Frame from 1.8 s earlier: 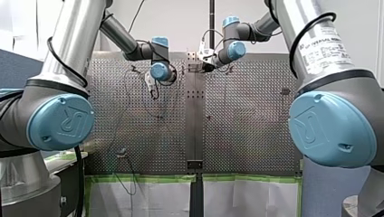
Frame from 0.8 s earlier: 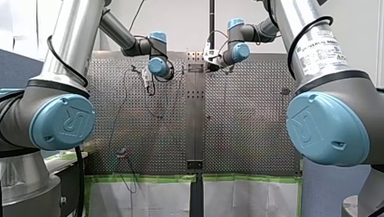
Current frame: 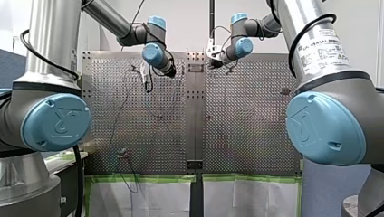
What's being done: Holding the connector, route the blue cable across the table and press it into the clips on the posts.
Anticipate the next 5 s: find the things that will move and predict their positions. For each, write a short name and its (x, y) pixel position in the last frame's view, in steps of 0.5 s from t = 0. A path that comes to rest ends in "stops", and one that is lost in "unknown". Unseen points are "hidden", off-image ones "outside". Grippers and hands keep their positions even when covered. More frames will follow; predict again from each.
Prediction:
robot's left gripper: (174, 70) (180, 60) (191, 55) (195, 62) (197, 63) (198, 63) (197, 68) (198, 71) (196, 72) (195, 74) (194, 76)
robot's right gripper: (212, 64) (214, 66) (216, 67) (216, 67) (216, 67) (216, 67) (216, 67) (216, 67) (215, 67) (215, 69) (217, 80)

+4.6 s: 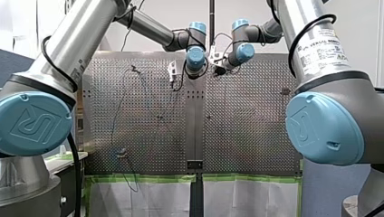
thin blue cable with connector: (145, 114) (146, 114) (147, 113) (148, 112) (149, 111) (150, 111) (151, 110) (152, 110) stops
robot's left gripper: (194, 74) (195, 78) (196, 90) (195, 103) (195, 121) (196, 119) (201, 119) (197, 118) (199, 116) (197, 117) (201, 117)
robot's right gripper: (215, 72) (217, 81) (221, 92) (223, 104) (224, 107) (225, 114) (228, 115) (229, 119) (233, 115) (236, 114) (239, 115)

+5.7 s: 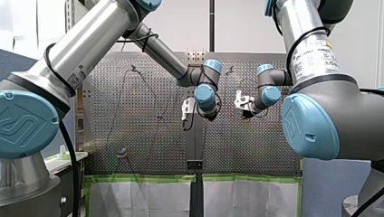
thin blue cable with connector: (156, 108) (156, 108) (156, 108) (156, 108) (156, 108) (156, 107) (157, 107) (158, 106) (162, 103) (165, 100) (166, 98)
robot's left gripper: (213, 114) (222, 104) (224, 109) (226, 114) (226, 117) (225, 121) (224, 120) (223, 116) (223, 99) (226, 87) (227, 78)
robot's right gripper: (244, 114) (244, 114) (244, 113) (243, 113) (242, 112) (242, 112) (242, 111) (242, 104) (242, 91) (243, 77) (244, 73)

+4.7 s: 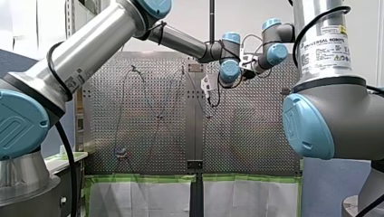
robot's left gripper: (227, 82) (228, 75) (223, 75) (223, 73) (223, 73) (219, 76) (221, 79) (224, 83) (219, 76) (214, 65) (209, 54)
robot's right gripper: (244, 76) (245, 72) (247, 66) stops

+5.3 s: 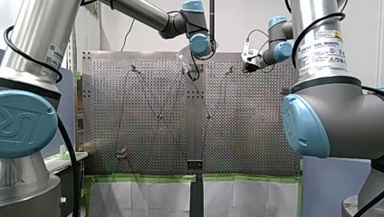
robot's left gripper: (205, 47) (203, 43) (199, 55) (194, 65) (190, 75) (183, 84) (170, 94) (162, 107) (154, 123) stops

